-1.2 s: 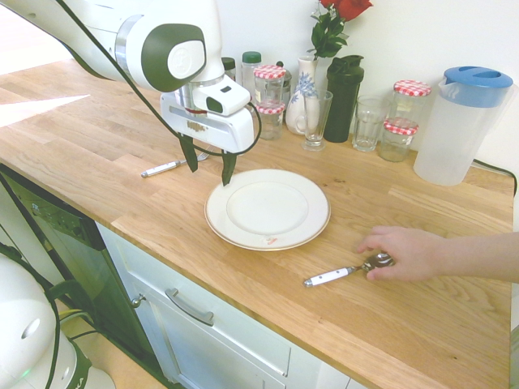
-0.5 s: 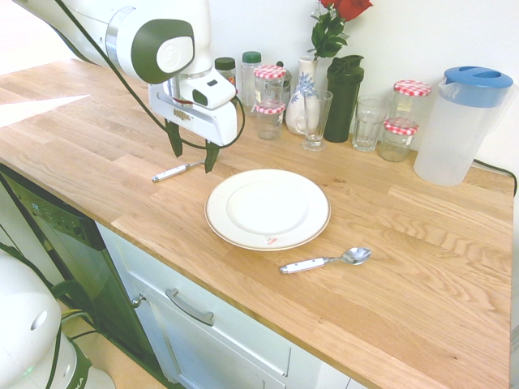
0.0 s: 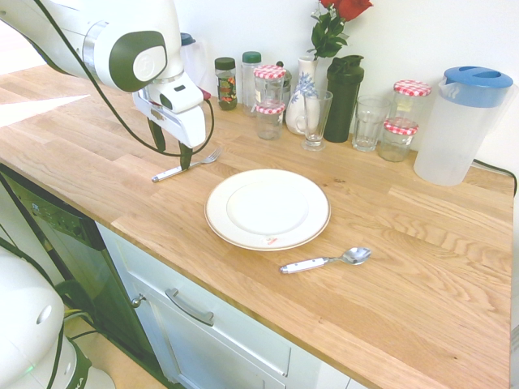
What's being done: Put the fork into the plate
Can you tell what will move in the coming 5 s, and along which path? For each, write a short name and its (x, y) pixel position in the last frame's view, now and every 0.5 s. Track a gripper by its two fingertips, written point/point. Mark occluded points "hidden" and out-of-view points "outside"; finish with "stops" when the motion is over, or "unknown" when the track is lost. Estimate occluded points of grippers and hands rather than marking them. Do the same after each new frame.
white-handled fork: (187, 167) (187, 167) (187, 167) (187, 167) (191, 163) (195, 158) (205, 160) (226, 174) (247, 187) (259, 195) (260, 197)
gripper: (185, 167)/(164, 150) (180, 172)/(163, 157) (179, 175)/(163, 160) (179, 175)/(165, 163) (178, 171)/(173, 167) (180, 168)/(180, 168) (189, 148)/(188, 148) (212, 170)/(212, 170) (237, 185)/(237, 184) (247, 203)/(246, 202) (246, 203)/(246, 202)

